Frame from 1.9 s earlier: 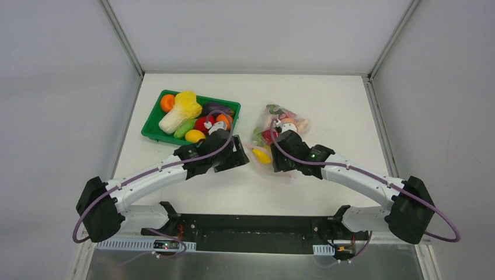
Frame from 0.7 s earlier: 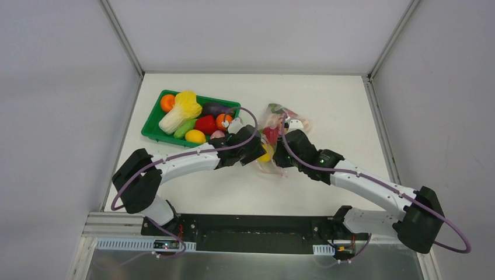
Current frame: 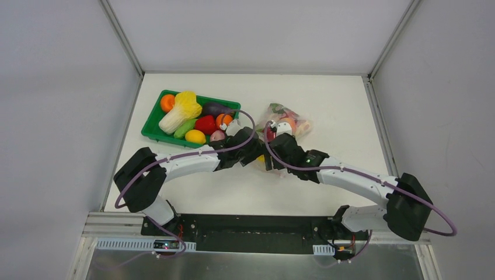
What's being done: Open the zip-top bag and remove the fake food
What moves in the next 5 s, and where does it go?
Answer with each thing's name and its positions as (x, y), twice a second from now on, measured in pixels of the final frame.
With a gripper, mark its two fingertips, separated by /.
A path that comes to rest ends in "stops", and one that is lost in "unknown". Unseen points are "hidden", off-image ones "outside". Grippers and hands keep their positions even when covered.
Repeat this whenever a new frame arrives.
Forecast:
yellow toy pear: (262, 155) (261, 155) (260, 155) (260, 155) (260, 156) (258, 160) (227, 153) (167, 144) (157, 133) (152, 126) (152, 126)
light green toy starfruit: (261, 134) (262, 134) (262, 133) (262, 133) hidden (265, 146) stops
robot's left gripper: (255, 156)/(265, 149) (254, 155)/(264, 147) (252, 154)/(263, 145) (250, 155)/(264, 147) (253, 154)/(264, 149) (253, 157)/(265, 154) (221, 152)/(233, 149) (159, 144)/(171, 137) (143, 126)/(156, 122) (141, 124)/(160, 121) (139, 119)/(149, 117)
robot's right gripper: (266, 159)/(282, 155) (272, 157)/(272, 157) (267, 158)/(267, 158) (266, 161)/(266, 161) (267, 162)/(267, 162) (277, 161)/(277, 161) (284, 160)/(284, 160) stops

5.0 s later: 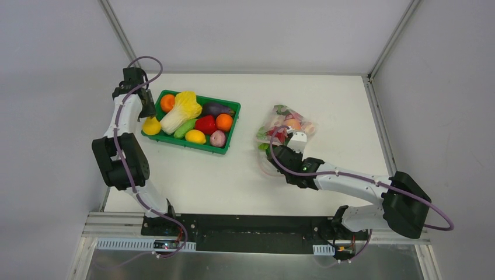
clear zip-top bag: (283, 141) (283, 141) (283, 140) (282, 140) (282, 141) (282, 142) (282, 142) (282, 143) (280, 145) (278, 147) (278, 149)
robot's left gripper: (139, 119)/(149, 117) (146, 120)/(154, 118) (145, 123)/(161, 118) (162, 120)/(183, 113) (191, 146)/(207, 135) (219, 155)/(235, 148) (248, 156)/(262, 152) (259, 149)/(271, 145) (262, 144)/(277, 140) (255, 146)/(268, 143) (256, 144)/(268, 141)
robot's right gripper: (285, 161)/(285, 161) (285, 161)/(285, 161) (284, 159)/(284, 159) (286, 155)/(286, 155) (285, 152)/(285, 152) (280, 151)/(280, 151) (274, 153)/(274, 153) (272, 151)/(272, 151) (268, 155)/(268, 155) (257, 155)/(257, 155) (255, 154)/(255, 154)

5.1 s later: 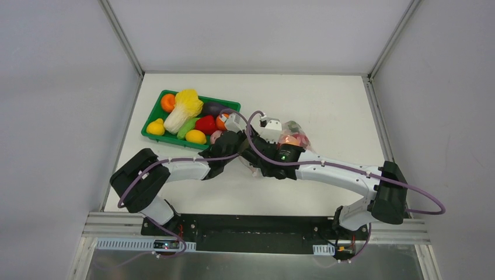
clear zip-top bag: (278, 149) (282, 150) (286, 155) (288, 159) (289, 159) (290, 161) (290, 162) stops
red toy apple: hidden hidden hidden hidden hidden hidden hidden (281, 156) (280, 157) (275, 158) (257, 158)
robot's left gripper: (259, 144)/(270, 141) (264, 145)/(275, 142) (278, 145)/(285, 141) (280, 145)/(283, 143) (270, 147)/(281, 145) (277, 151)/(286, 148) (277, 151)/(287, 148) (277, 152)/(288, 149) (277, 153)/(289, 150) (274, 155)/(284, 152) (254, 158)/(267, 157)
robot's right gripper: (256, 154)/(256, 154) (257, 154)/(257, 154) (255, 151)/(255, 151) (261, 148)/(261, 148) (259, 151)/(259, 151) (256, 154)/(257, 154) (268, 144)/(281, 147) (307, 141)/(319, 146) (293, 152)/(304, 156) (293, 151)/(305, 156) (298, 153)/(309, 158)

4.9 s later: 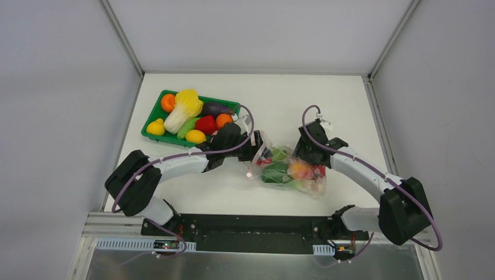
red toy apple: (262, 159) (236, 153) (204, 132) (189, 123) (188, 122) hidden (189, 121) stops
robot's left gripper: (259, 156)/(272, 155) (231, 150)/(247, 150) (191, 126)/(208, 123) (183, 123)/(200, 119) (178, 121)/(200, 116) (203, 137)/(222, 136) (235, 157)/(248, 164) (254, 157)/(262, 166) (261, 153)/(268, 161) (246, 142)/(256, 150) (258, 148)/(266, 156)
robot's right gripper: (297, 153)/(309, 158) (299, 152)/(311, 158) (303, 140)/(319, 147) (307, 137)/(324, 145) (307, 140)/(324, 149) (307, 148)/(325, 157) (307, 154)/(324, 163) (310, 158)/(328, 169) stops

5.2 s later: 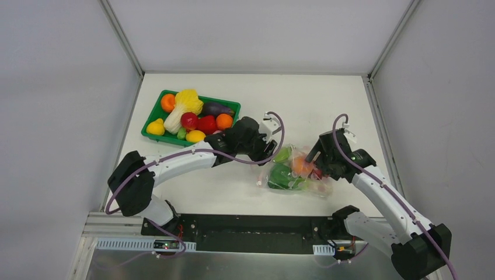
light green toy starfruit: (282, 155) (283, 157) (282, 159) (281, 160) (274, 159) (256, 156) (227, 148) (187, 134) (177, 133) (181, 133) (182, 133)
robot's left gripper: (265, 149)/(273, 158) (272, 150)/(280, 158) (273, 151)/(283, 157) (277, 154)/(285, 159) (267, 155)/(276, 160) (254, 160)/(263, 164) (219, 147)/(230, 150) (173, 134)/(185, 131) (170, 133)/(180, 127) (178, 137)/(191, 127) (179, 139)/(194, 127)

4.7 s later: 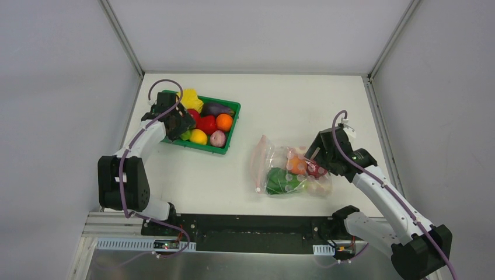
robot's left gripper: (180, 136)/(194, 126) (182, 141)/(199, 130) (217, 149)/(233, 151) (245, 155)/(255, 158) (260, 160)/(265, 162) (268, 164)/(278, 165) (275, 166)/(285, 165) (274, 167)/(283, 167) (283, 163)/(294, 163) (285, 161)/(296, 160) (291, 159)/(302, 157)
robot's right gripper: (308, 154)/(326, 164) (310, 154)/(327, 164) (311, 153)/(328, 164) (312, 155)/(329, 166) (312, 160)/(329, 172) (308, 164)/(325, 176) stops

